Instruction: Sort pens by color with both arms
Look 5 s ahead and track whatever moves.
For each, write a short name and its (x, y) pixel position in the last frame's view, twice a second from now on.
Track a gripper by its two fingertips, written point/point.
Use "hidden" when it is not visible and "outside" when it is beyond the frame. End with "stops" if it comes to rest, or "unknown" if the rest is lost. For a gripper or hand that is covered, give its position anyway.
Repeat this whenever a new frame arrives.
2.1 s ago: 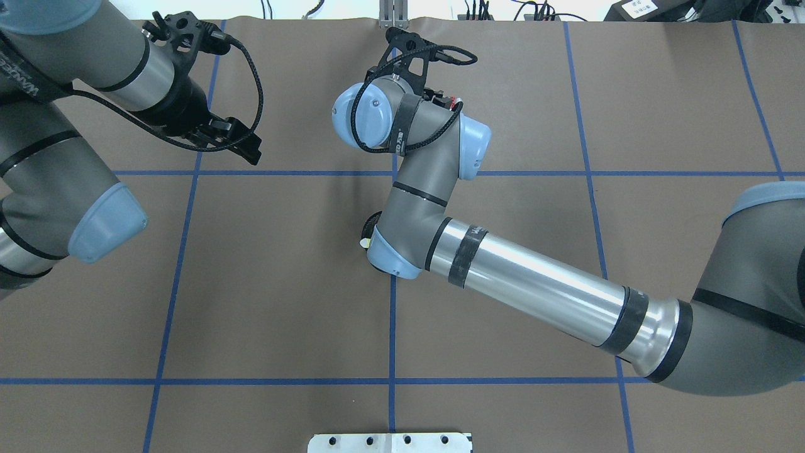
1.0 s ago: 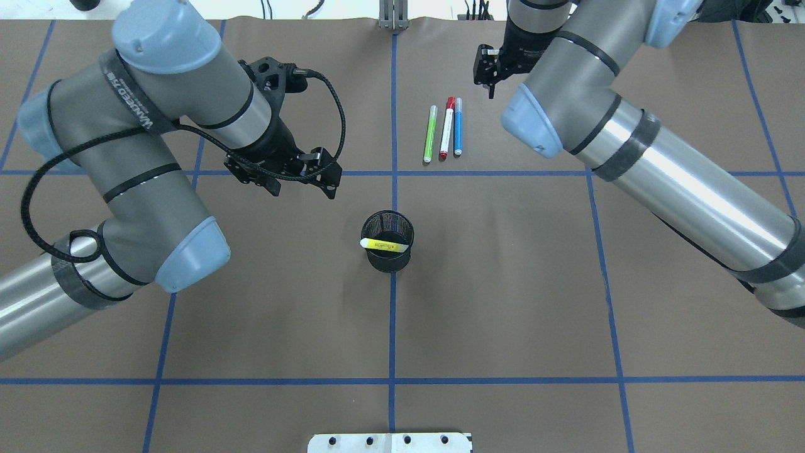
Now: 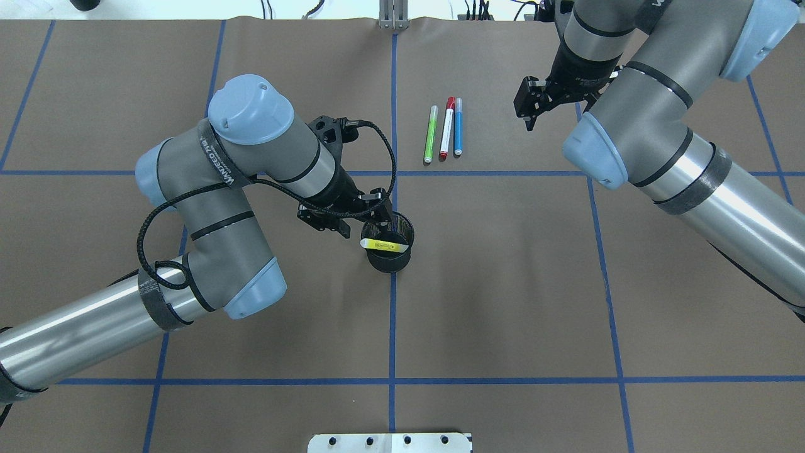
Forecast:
yellow marker: (385, 245) (385, 246) (385, 246) (385, 246) (384, 247) (385, 239) (383, 218) (357, 164) (347, 139) (345, 113) (357, 95)
robot's left gripper: (350, 232)/(384, 228) (359, 236)/(379, 234) (359, 237)/(378, 235) (361, 239)/(376, 237) (362, 244)/(372, 243) (364, 242)/(373, 241) (360, 214)/(369, 213) (329, 161)/(339, 158) (320, 139)/(330, 136) (316, 109)/(325, 106) (335, 100)/(343, 98)

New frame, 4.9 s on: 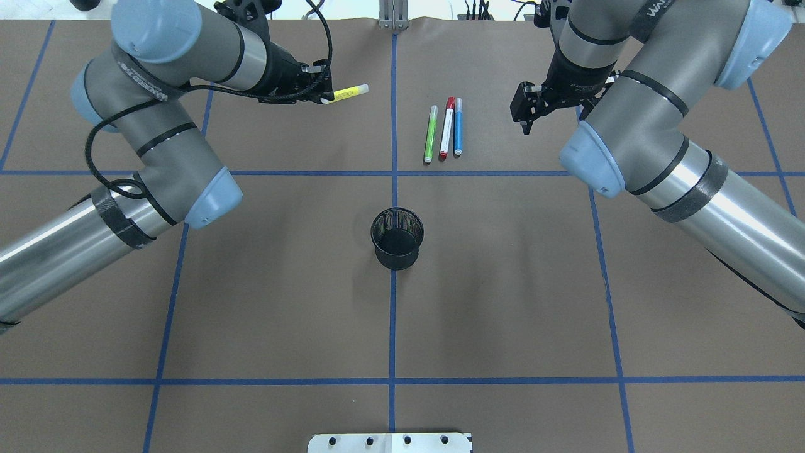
yellow marker: (345, 93) (396, 100) (409, 109) (414, 130) (419, 135) stops
robot's left gripper: (324, 98)/(333, 96) (378, 113)/(386, 110) (395, 125)/(403, 122) (388, 129)/(407, 122) (374, 130)/(413, 118) (314, 112)/(360, 109) (164, 71)/(217, 85) outside/(15, 71) outside outside outside
robot's right gripper: (527, 131)/(579, 124) (527, 131)/(580, 124) (527, 131)/(579, 124) (527, 131)/(579, 125) (527, 129)/(579, 123) (563, 115)/(615, 109) (667, 113)/(719, 99) outside outside outside outside

